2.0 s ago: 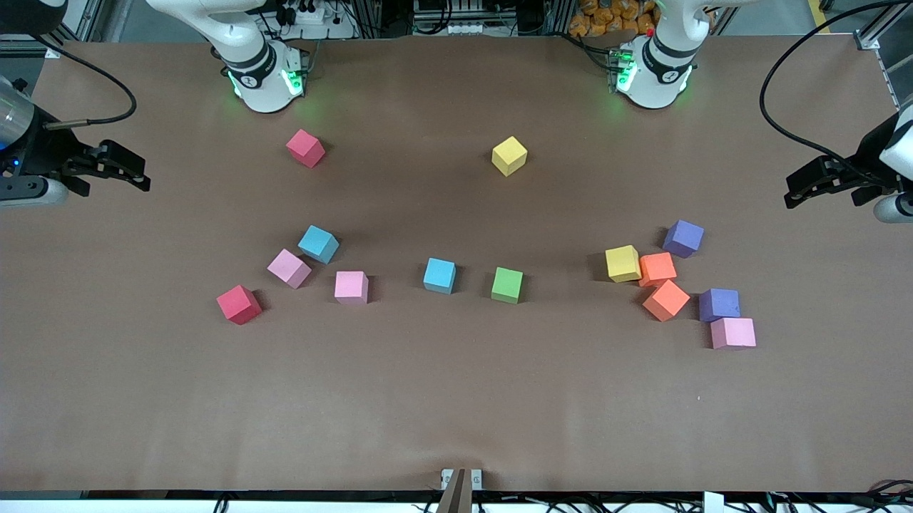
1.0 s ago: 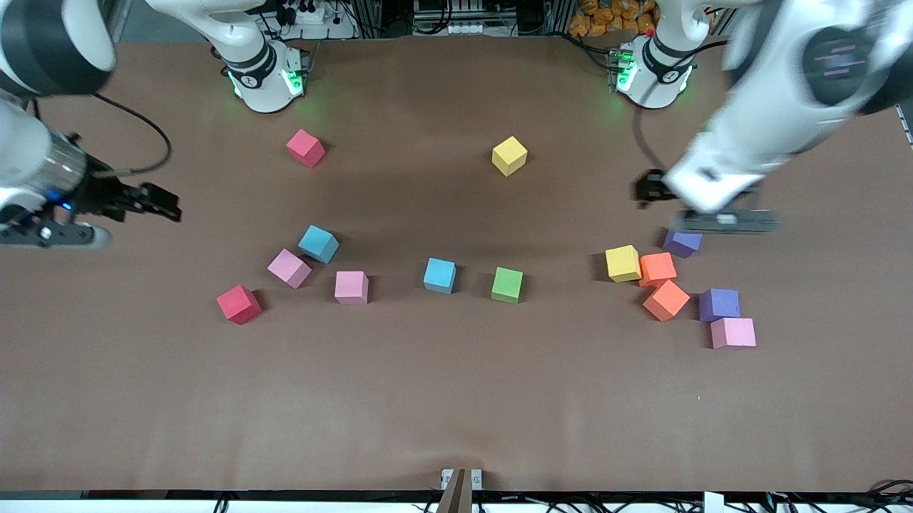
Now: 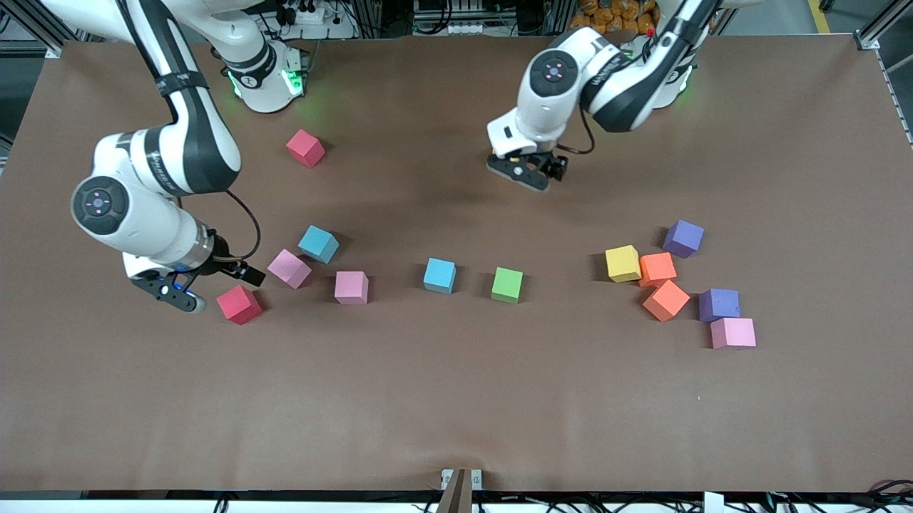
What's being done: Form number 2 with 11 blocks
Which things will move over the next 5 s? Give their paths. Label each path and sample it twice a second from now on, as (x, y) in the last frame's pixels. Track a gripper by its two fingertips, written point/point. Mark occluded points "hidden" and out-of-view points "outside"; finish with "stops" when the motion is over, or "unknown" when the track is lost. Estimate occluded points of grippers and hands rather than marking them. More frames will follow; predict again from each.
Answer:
yellow cube: hidden (509, 155) (509, 155) (509, 155) (509, 156) (495, 163) (473, 167) (460, 166) (465, 154) stops
robot's left gripper: (508, 162)/(544, 178) (504, 142)/(536, 159) (499, 141)/(527, 161) (493, 139)/(518, 160) (500, 148)/(516, 164) (493, 158)/(504, 173) (468, 157)/(475, 174) (456, 158)/(459, 175) (464, 143)/(464, 160) stops
robot's right gripper: (223, 261)/(259, 279) (240, 258)/(269, 282) (257, 265)/(282, 290) (269, 266)/(294, 290) (274, 262)/(299, 285) (273, 261)/(299, 285) (270, 257)/(297, 280) stops

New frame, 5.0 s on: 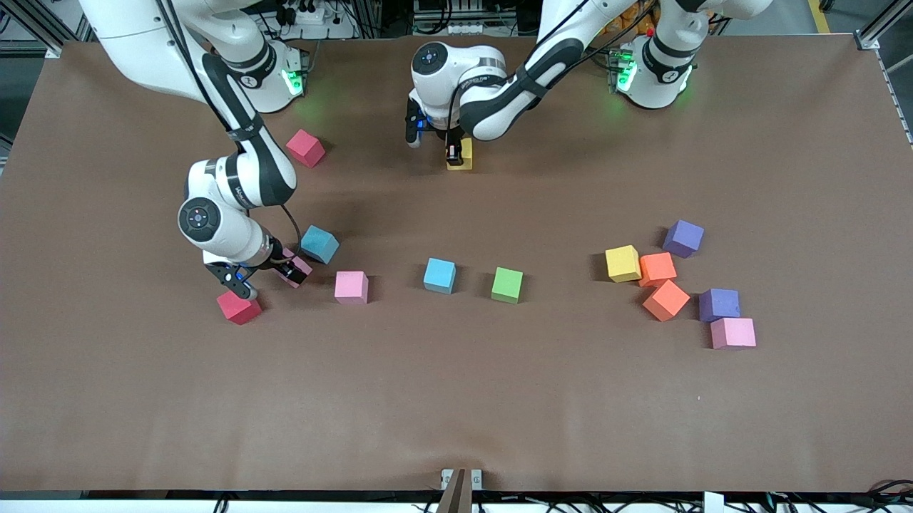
pink cube: (292, 268) (292, 268) (292, 268) (291, 268) (292, 265) (318, 242) (349, 214) (382, 185) (405, 168) (410, 160) (411, 158)
robot's left gripper: (458, 145)/(458, 162) (456, 140)/(455, 163) (454, 137)/(452, 167) (451, 134)/(450, 164) (457, 153)/(460, 184) (493, 199)/(520, 225) (531, 257)/(575, 264) (526, 275)/(568, 277) (502, 279)/(542, 285) (488, 282)/(526, 293) (488, 282)/(525, 294)
robot's right gripper: (274, 253)/(300, 275) (274, 254)/(300, 275) (274, 254)/(300, 275) (276, 256)/(299, 275) (278, 260)/(294, 273) (292, 234)/(307, 250) (353, 200)/(366, 217) (374, 174)/(385, 192) (399, 153)/(407, 172) (405, 146)/(410, 165) (408, 149)/(410, 168)

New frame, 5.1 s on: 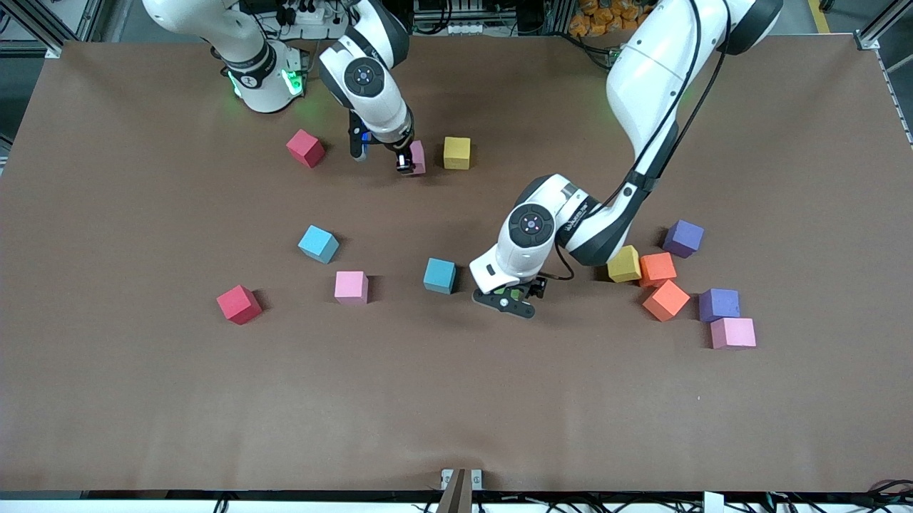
pink cube: (411, 158) (418, 154) (421, 154) (425, 152) stops
green cube: (509, 285) (509, 285) (515, 289) hidden hidden hidden (571, 255) (553, 235) (540, 222) (527, 209) (513, 194)
robot's left gripper: (488, 282)/(524, 294) (486, 283)/(522, 293) (497, 289)/(523, 295) (508, 303)/(532, 306) (528, 286)/(553, 285) (534, 275)/(558, 273) (544, 251)/(569, 253) (537, 232)/(559, 238) (533, 216)/(551, 229) (515, 200)/(529, 216) (504, 188)/(514, 205)
robot's right gripper: (410, 148)/(411, 167) (416, 146)/(418, 164) (420, 145)/(421, 163) (425, 142)/(425, 160) (427, 143)/(427, 161) (428, 144)/(428, 162) (430, 143)/(430, 163) (429, 137)/(429, 168) (430, 134)/(430, 166) (424, 133)/(428, 165) (405, 161)/(415, 195)

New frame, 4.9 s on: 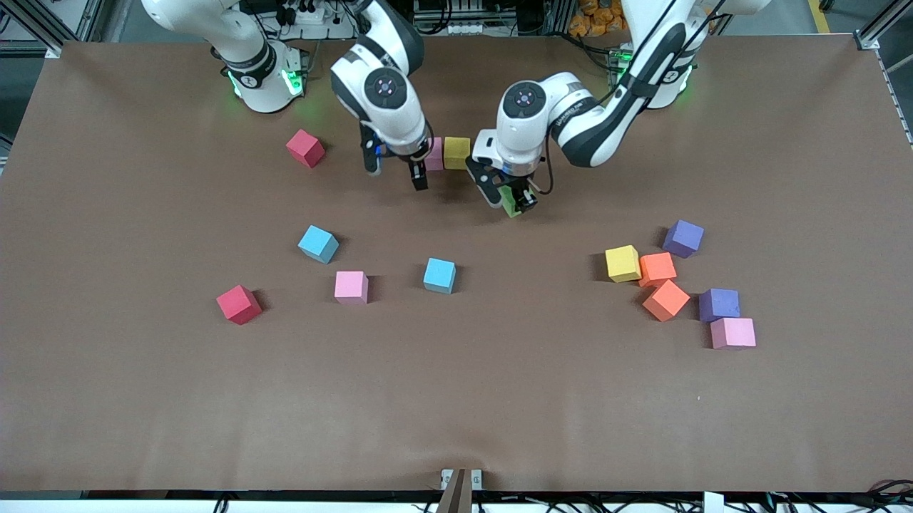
green cube: (515, 198) (509, 185) (501, 177) (499, 173) (494, 168) (489, 163) (486, 159) stops
pink cube: (351, 286) (351, 286) (351, 286) (351, 286) (351, 286) (351, 286) (351, 286) (352, 286) (353, 286) (359, 282) (369, 272)
robot's left gripper: (506, 192)/(518, 209) (501, 178)/(508, 196) (495, 168)/(498, 186) (495, 167)/(496, 185) (490, 160)/(491, 178) (486, 154)/(486, 172) (481, 152)/(482, 170) (477, 149)/(478, 167) (476, 146)/(477, 166) (476, 139)/(478, 170) (474, 138)/(476, 168)
robot's right gripper: (416, 150)/(422, 184) (372, 187)/(393, 220) (327, 236)/(362, 255) (325, 270)/(365, 273) (323, 287)/(361, 286) (326, 295)/(364, 291) (336, 295)/(373, 291) (336, 293)/(374, 290) (342, 293)/(366, 291) (345, 293)/(367, 291) (363, 285)/(386, 282)

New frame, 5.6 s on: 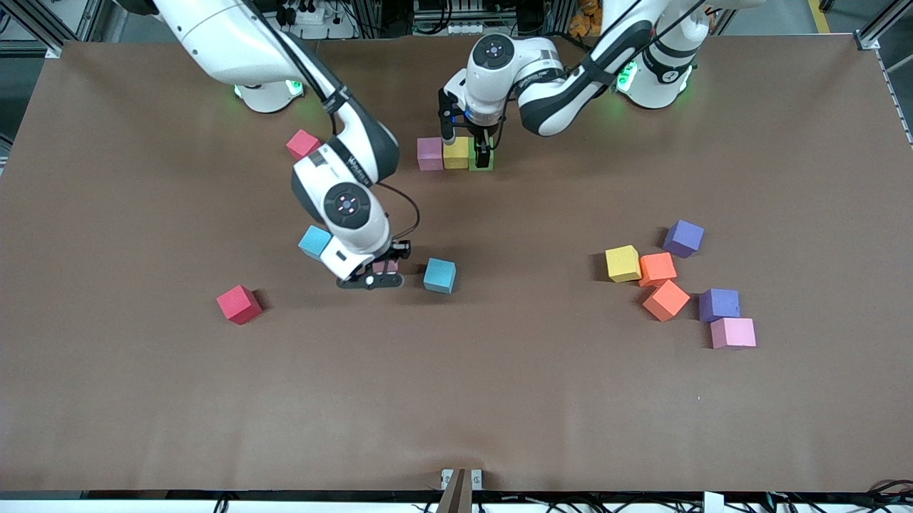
pink cube: (382, 259) (407, 238) hidden hidden hidden hidden hidden hidden hidden hidden hidden
robot's left gripper: (475, 132)/(479, 164) (498, 148)/(510, 182) (554, 209)/(579, 242) (588, 250)/(613, 284) (600, 247)/(624, 282) (609, 250)/(633, 284) (613, 249)/(637, 284) (616, 249)/(638, 285) (616, 249)/(637, 286) (616, 247)/(627, 286) (609, 243)/(615, 281)
robot's right gripper: (371, 259)/(394, 258) (404, 233)/(426, 234) (438, 212)/(460, 212) (459, 199)/(480, 199) (466, 194)/(487, 194) (469, 186)/(490, 185) (469, 183)/(490, 183) (470, 182)/(490, 181) (467, 180)/(494, 180) (463, 179)/(498, 179) (458, 187)/(494, 189)

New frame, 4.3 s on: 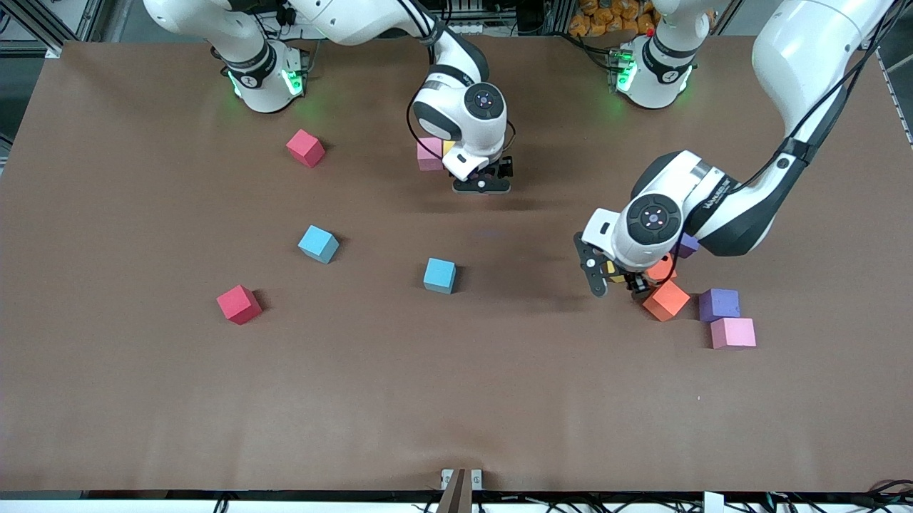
robot's left gripper: (616, 248)/(632, 286) (612, 245)/(619, 284) (615, 239)/(623, 277) (607, 232)/(615, 269) (612, 236)/(618, 273) (615, 239)/(621, 276) stops
robot's right gripper: (463, 179)/(497, 179) (463, 182)/(498, 182) (446, 209)/(484, 214) (413, 258)/(450, 266) (412, 279)/(449, 289) (417, 275)/(453, 284) (424, 277)/(448, 283) (453, 255)/(475, 258) (475, 224)/(495, 225) (469, 217)/(489, 218) (469, 214)/(489, 215)

